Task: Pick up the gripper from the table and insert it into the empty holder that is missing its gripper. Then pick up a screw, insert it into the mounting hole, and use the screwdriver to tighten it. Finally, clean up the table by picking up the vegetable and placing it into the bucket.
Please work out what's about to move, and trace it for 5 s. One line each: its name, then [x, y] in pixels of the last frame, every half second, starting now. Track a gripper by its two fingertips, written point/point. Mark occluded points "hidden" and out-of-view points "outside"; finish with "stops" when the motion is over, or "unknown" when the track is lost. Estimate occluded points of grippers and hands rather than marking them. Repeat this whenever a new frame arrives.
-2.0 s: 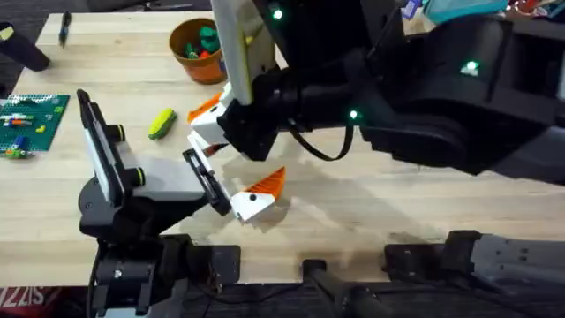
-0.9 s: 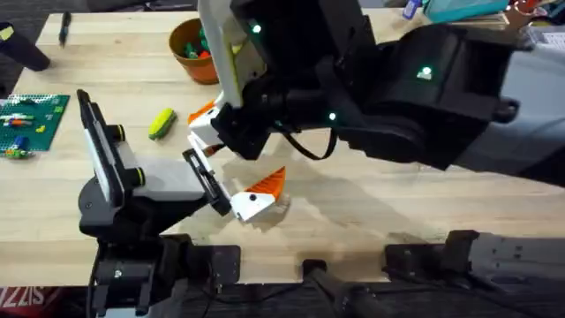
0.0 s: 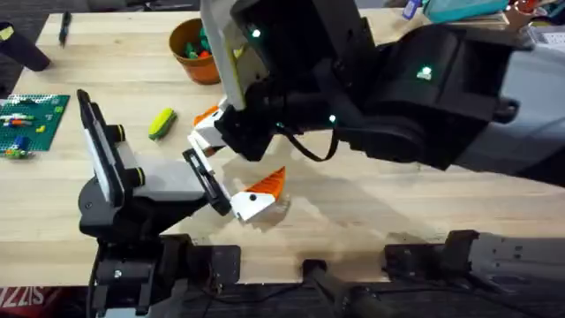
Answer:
left gripper: [254, 126]/[284, 167] [254, 126]/[284, 167] [254, 126]/[284, 167] [255, 127]/[283, 166] [260, 133]/[278, 158] [264, 139]/[273, 151] [267, 143]/[269, 146] stops
right gripper: [194, 124]/[196, 119] [193, 130]/[204, 117] [192, 136]/[211, 115] [199, 137]/[225, 111] [239, 122]/[266, 100] [278, 107]/[307, 89] [316, 96]/[347, 82] [347, 101]/[380, 91] [377, 106]/[414, 99] [397, 110]/[434, 105] [401, 111]/[434, 107]

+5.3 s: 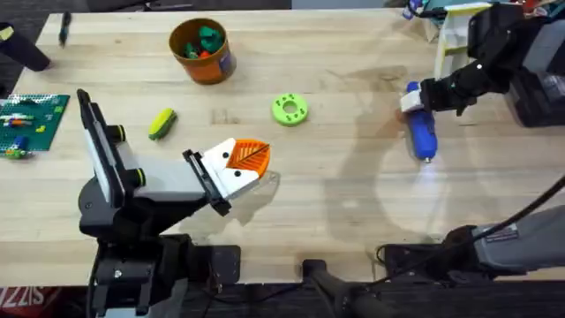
blue electric screwdriver: [420, 121] [425, 126] [427, 118] [396, 86] [328, 70] [276, 67] [237, 72] [197, 77] [181, 79] stops
right gripper: [403, 111]/[433, 109] [409, 113]/[433, 111] [410, 101]/[428, 98] [378, 66]/[386, 58] [308, 52]/[320, 35] [257, 57]/[271, 28] [218, 74]/[233, 33] [179, 92]/[195, 37] [163, 98]/[179, 39] stops

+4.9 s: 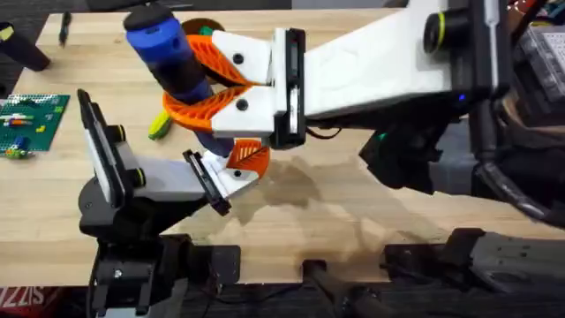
blue electric screwdriver: [182, 83] [181, 84] [179, 85] [172, 72] [184, 46] [301, 49] [358, 42] [361, 55] [363, 63] stops
left gripper: [267, 144]/[269, 147] [267, 144]/[269, 147] [267, 145]/[269, 147] [267, 144]/[269, 147] [267, 143]/[269, 146] [267, 143]/[269, 146] [267, 143]/[269, 146] [267, 143]/[269, 146] [267, 143]/[269, 146] [262, 136]/[275, 154] [236, 123]/[272, 154]
right gripper: [163, 98]/[177, 42] [162, 100]/[176, 44] [161, 102]/[175, 46] [149, 88]/[169, 31] [156, 59]/[183, 3] [283, 56]/[290, 20] [337, 59]/[339, 33] [339, 74]/[343, 31] [338, 85]/[348, 31] [348, 96]/[378, 54] [375, 110]/[427, 88]

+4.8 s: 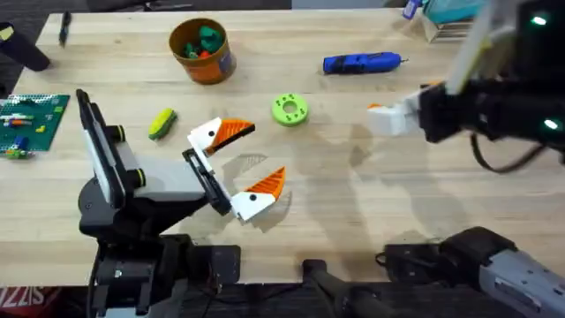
yellow and green toy corn: [162, 124] [162, 124] [162, 124] [162, 124] [162, 124] [162, 124] [162, 124] [162, 124] [167, 102] [175, 65] [184, 28]
left gripper: [254, 126]/[284, 167] [208, 117]/[253, 134] [168, 98]/[219, 102] [148, 83]/[195, 90] [144, 95]/[193, 106] [139, 108]/[191, 122] [140, 114]/[191, 129] [150, 116]/[182, 125] [159, 94]/[180, 98] [165, 56]/[186, 56] [172, 18]/[192, 14]
right gripper: [368, 108]/[418, 85] [386, 112]/[439, 93] [396, 115]/[452, 97] stops

